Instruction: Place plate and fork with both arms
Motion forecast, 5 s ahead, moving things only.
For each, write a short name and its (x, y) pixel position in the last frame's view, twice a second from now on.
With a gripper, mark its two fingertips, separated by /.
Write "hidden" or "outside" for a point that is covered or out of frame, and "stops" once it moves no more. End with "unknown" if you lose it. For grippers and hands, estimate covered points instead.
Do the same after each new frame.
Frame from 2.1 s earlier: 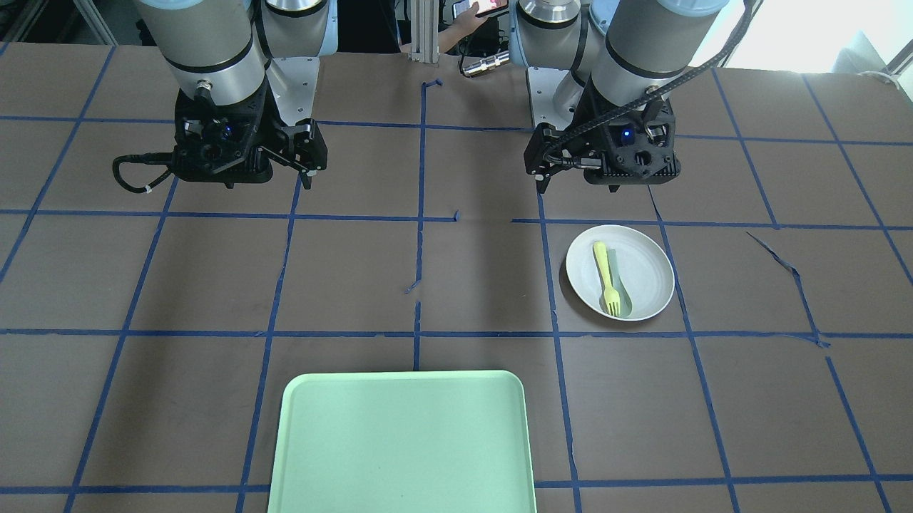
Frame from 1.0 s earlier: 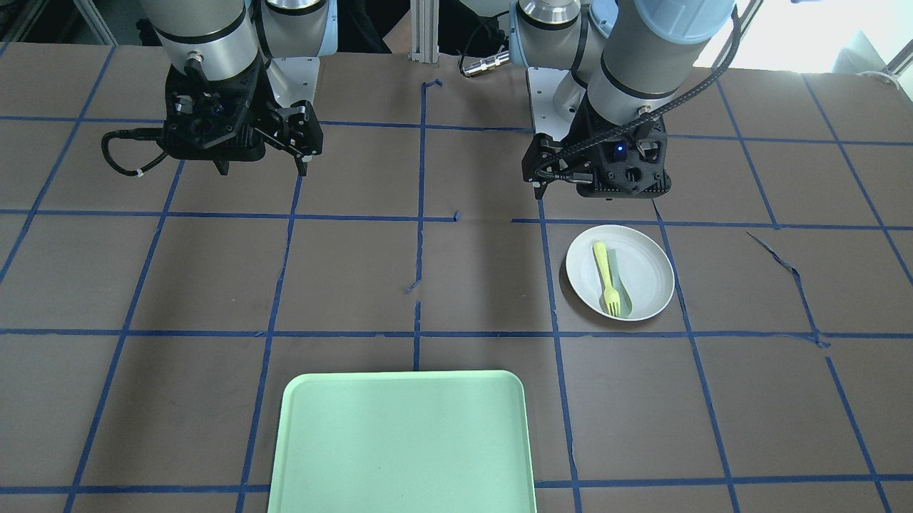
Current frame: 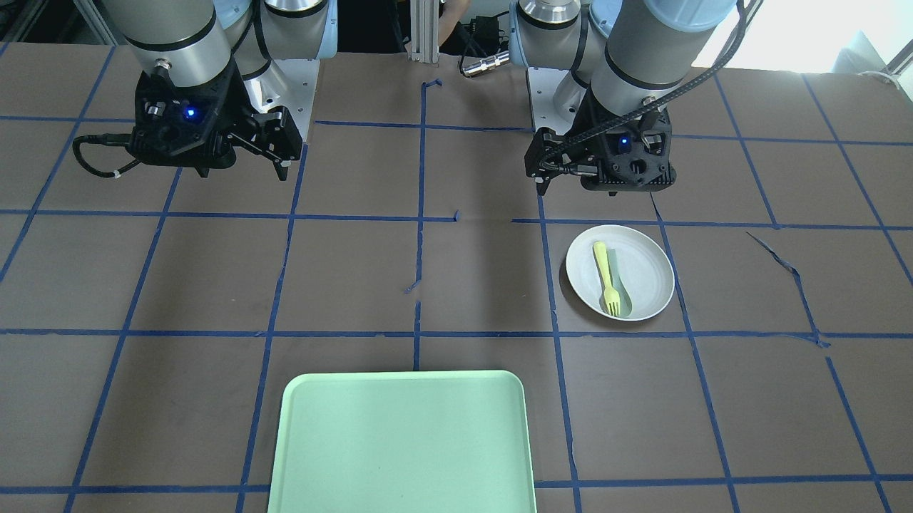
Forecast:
white plate: (619, 272) (619, 272) (619, 272) (619, 272) (621, 276) (622, 280) (623, 283) (566, 331) (507, 380) (448, 424) (409, 446)
yellow fork: (606, 279) (606, 279) (606, 279) (606, 279) (607, 283) (608, 288) (609, 292) (551, 340) (491, 390) (431, 433) (392, 454)
pale green spoon: (619, 285) (619, 285) (619, 285) (619, 285) (621, 289) (623, 293) (625, 296) (568, 346) (509, 398) (449, 441) (409, 461)
robot's left gripper: (605, 192)/(541, 193) (608, 199)/(545, 200) (684, 232)/(630, 237) (692, 266)/(650, 269) (680, 276)/(646, 277) (671, 279)/(648, 279) (670, 282)/(665, 282) (674, 298)/(672, 298) (594, 354)/(592, 354) (498, 424)/(495, 424) (471, 451)/(468, 450)
robot's right gripper: (282, 176)/(211, 173) (283, 178)/(211, 175) (286, 183)/(216, 180) (289, 188)/(219, 185) (289, 189)/(220, 186) (289, 189)/(219, 186) (287, 189)/(217, 186) (287, 189)/(217, 186) (287, 189)/(218, 187) (290, 195)/(221, 192) (292, 200)/(224, 198)

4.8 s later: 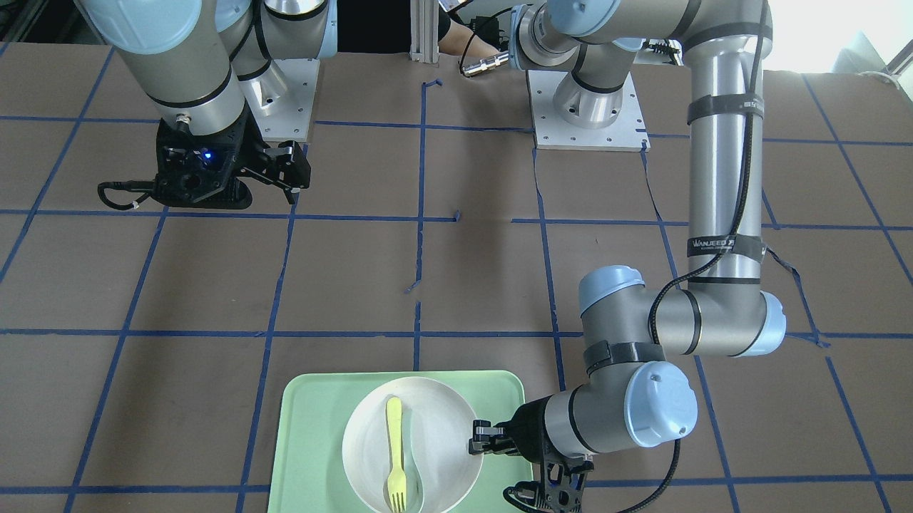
robot's left gripper: (476, 446)/(473, 445) (464, 448)/(462, 447) (469, 451)/(454, 448) (575, 435)/(519, 421) (605, 406)/(549, 391) (607, 402)/(551, 387) stops
robot's right gripper: (291, 199)/(223, 197) (292, 201)/(224, 199) (293, 221)/(224, 219) (304, 325)/(240, 323) (359, 420)/(318, 416) (389, 451)/(351, 446) (398, 463)/(362, 459) stops

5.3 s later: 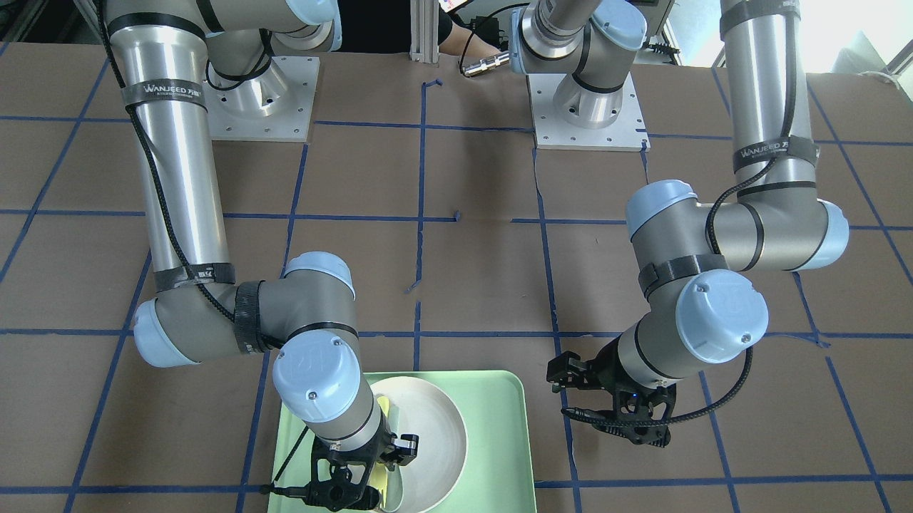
yellow fork: (381, 453) (368, 445) (355, 436) (338, 440) (320, 446) (308, 452) stops
robot's left gripper: (612, 401)/(556, 387) (611, 402)/(556, 388) (611, 402)/(556, 388) (611, 402)/(556, 388) (613, 398)/(556, 383) (613, 395)/(556, 381) (625, 381)/(566, 369) (625, 315)/(565, 316) (611, 243)/(550, 249) (606, 233)/(543, 238) (614, 220)/(549, 224)
robot's right gripper: (395, 463)/(370, 461) (388, 461)/(379, 460) (369, 446)/(360, 445) (313, 441)/(303, 442) (311, 445)/(302, 446) (314, 464)/(305, 465) (323, 445)/(277, 450) (313, 344)/(247, 348) (300, 248)/(231, 250) (295, 195)/(224, 195) (297, 192)/(226, 192)

